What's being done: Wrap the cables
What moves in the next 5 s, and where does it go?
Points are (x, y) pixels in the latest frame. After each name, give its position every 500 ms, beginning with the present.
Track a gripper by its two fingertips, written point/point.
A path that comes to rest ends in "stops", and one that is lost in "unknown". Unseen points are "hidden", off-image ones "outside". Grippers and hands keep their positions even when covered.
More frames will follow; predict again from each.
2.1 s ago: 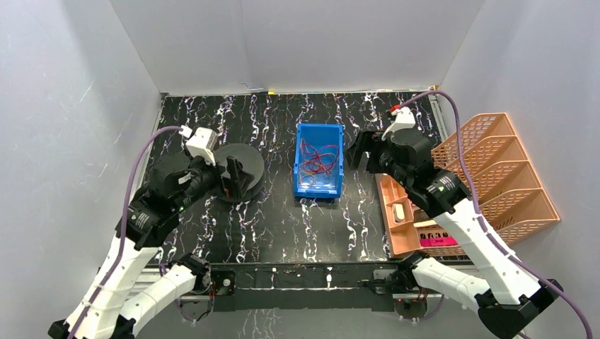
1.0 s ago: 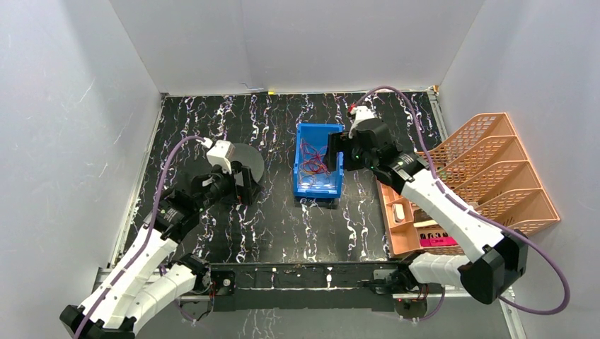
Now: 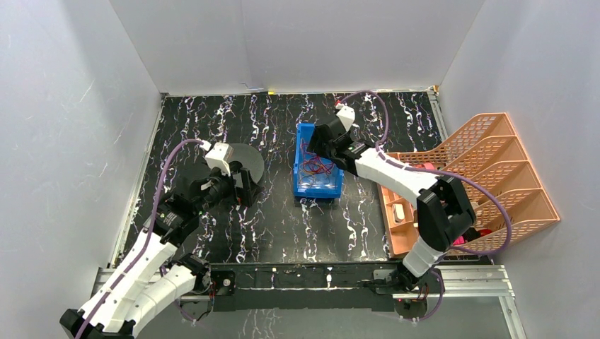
red cable: (318, 160) (318, 160) (317, 158) (319, 150) (322, 140) (321, 117) (324, 99) (335, 88) (328, 115) (316, 154) (310, 162)
robot's left gripper: (236, 181)/(262, 187) (235, 180)/(260, 187) (235, 181)/(260, 188) (234, 181)/(260, 188) (234, 181)/(260, 188) (235, 180)/(261, 187) (237, 153)/(263, 162) (240, 140)/(266, 152) (260, 139)/(277, 159) (287, 142)/(291, 162) (298, 159)/(297, 168)
robot's right gripper: (311, 144)/(327, 149) (315, 146)/(326, 151) (321, 145)/(321, 145) (327, 116)/(327, 116) (321, 94)/(321, 94) (315, 74)/(315, 74) (324, 36)/(324, 36) (330, 22)/(330, 22) (326, 74)/(326, 74) (311, 109)/(311, 109) (308, 120)/(308, 120)

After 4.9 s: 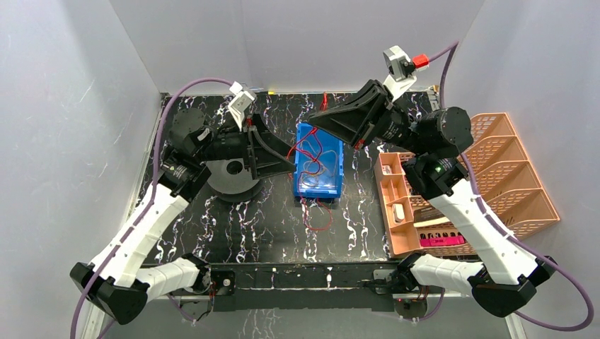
red cable: (311, 162) (308, 163) (313, 180) (311, 205) (296, 183) (291, 178) (290, 174) (290, 173) (289, 164) (292, 162) (287, 168)
robot's left gripper: (295, 152)/(296, 167) (298, 165)/(298, 167) (296, 170)/(296, 170) (290, 163)/(291, 164) (281, 143)/(281, 143) (276, 138)/(276, 138) (274, 137)/(274, 137) (274, 137)/(274, 137) (248, 125)/(249, 126) (205, 116)/(206, 116) (175, 113)/(176, 114)
robot's right gripper: (309, 116)/(309, 116) (306, 122)/(306, 122) (321, 158)/(320, 152) (333, 192)/(336, 167) (318, 194)/(329, 180) (305, 203)/(316, 194) (282, 203)/(291, 190) (279, 190)/(281, 187) (305, 181)/(305, 181) (343, 188)/(343, 188) (347, 211)/(347, 211)

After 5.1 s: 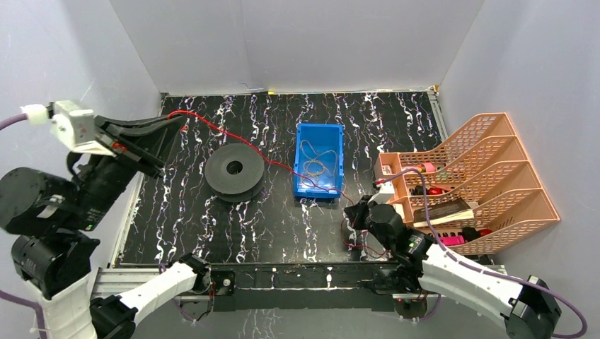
red cable: (286, 169) (268, 179) (259, 185) (267, 199) (275, 202) (277, 202) (280, 204) (284, 207) (289, 210) (301, 209) (304, 210)
robot's left gripper: (182, 113)/(183, 114) (164, 119)/(165, 120) (201, 120)/(202, 121) (230, 127)/(231, 128) (256, 138)/(257, 138) (262, 140)/(262, 140) (265, 144)/(266, 145) (268, 148)/(269, 148) (261, 149)/(271, 158) (245, 149)/(269, 158) (238, 163)/(263, 169)
robot's right gripper: (347, 208)/(347, 208) (336, 214)/(349, 214) (320, 197)/(338, 190) (317, 186)/(333, 170) (289, 188)/(295, 168) (272, 180)/(280, 164) (270, 174)/(275, 160) (272, 169)/(272, 168) (287, 168)/(287, 168) (316, 169)/(316, 169) (336, 174)/(336, 174)

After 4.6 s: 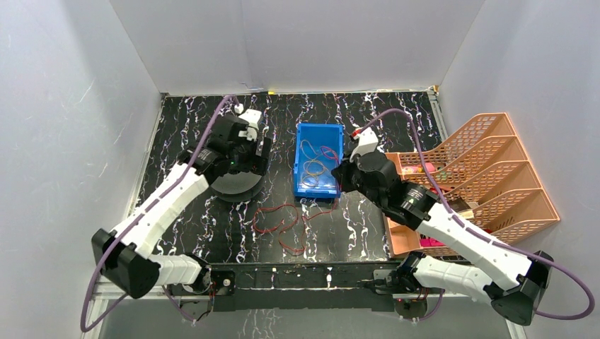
red cable: (303, 210) (304, 210) (304, 211) (303, 212) (303, 213) (300, 214) (300, 213) (306, 211) (315, 208) (312, 211) (305, 215)
black spool: (234, 172) (234, 172) (235, 172) (236, 171) (240, 170) (244, 184) (248, 197) (259, 206) stops
robot's left gripper: (241, 159)/(266, 165) (243, 172)/(264, 182) (242, 169)/(255, 177) (242, 168)/(246, 172) (237, 162)/(238, 162) (236, 178)/(237, 179) (236, 191)/(237, 191) (249, 202)/(250, 202) (243, 195)/(244, 195) (244, 199)/(245, 199) (246, 198)/(248, 199)
robot's right gripper: (333, 171)/(333, 171) (338, 178)/(338, 178) (339, 182)/(339, 182) (339, 182)/(339, 182) (336, 184)/(336, 184) (327, 184)/(327, 184) (323, 183)/(323, 183) (320, 176)/(320, 176) (322, 172)/(322, 172) (314, 174)/(314, 174) (293, 185)/(293, 185)

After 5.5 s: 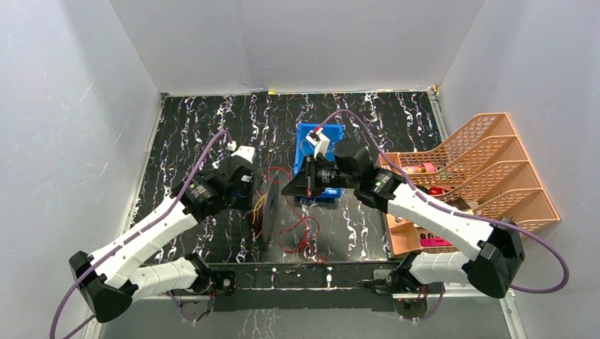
red cable: (297, 222) (292, 224) (291, 225) (290, 228) (290, 231) (290, 231) (290, 231) (289, 231) (291, 229) (295, 224) (294, 217)
robot's right gripper: (282, 191)/(282, 191) (272, 193)/(272, 193) (265, 198)/(265, 198) (259, 205)/(259, 205) (261, 209)/(261, 209) (258, 208)/(258, 208) (261, 213)/(261, 213) (258, 213)/(258, 213) (258, 214)/(258, 214) (281, 193)/(281, 193) (295, 186)/(298, 185)

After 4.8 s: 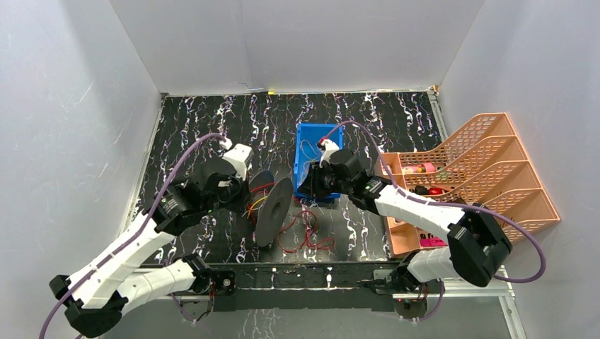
red cable: (297, 222) (289, 210) (287, 210) (283, 211) (281, 212) (281, 212) (281, 212) (280, 212) (271, 214) (259, 233) (257, 245)
black spool: (265, 208) (258, 192) (256, 188) (256, 186) (255, 185) (255, 184) (255, 184) (255, 184) (254, 181) (252, 176) (251, 190)
robot's left gripper: (250, 195)/(251, 196) (239, 182)/(241, 183) (238, 180)/(239, 180) (237, 178)/(239, 178) (236, 177)/(237, 177) (235, 177)/(237, 177) (236, 176)/(237, 177) (236, 176)/(237, 176) (234, 173)/(236, 173) (233, 168)/(235, 168) (237, 176)/(238, 177)
robot's right gripper: (298, 190)/(302, 189) (300, 202)/(310, 200) (295, 216)/(304, 215) (287, 225)/(293, 224) (288, 221)/(295, 219) (292, 211)/(301, 207) (285, 214)/(292, 209) (283, 218)/(286, 216) (277, 228)/(277, 228) (259, 257)/(259, 257) (249, 247)/(249, 247)

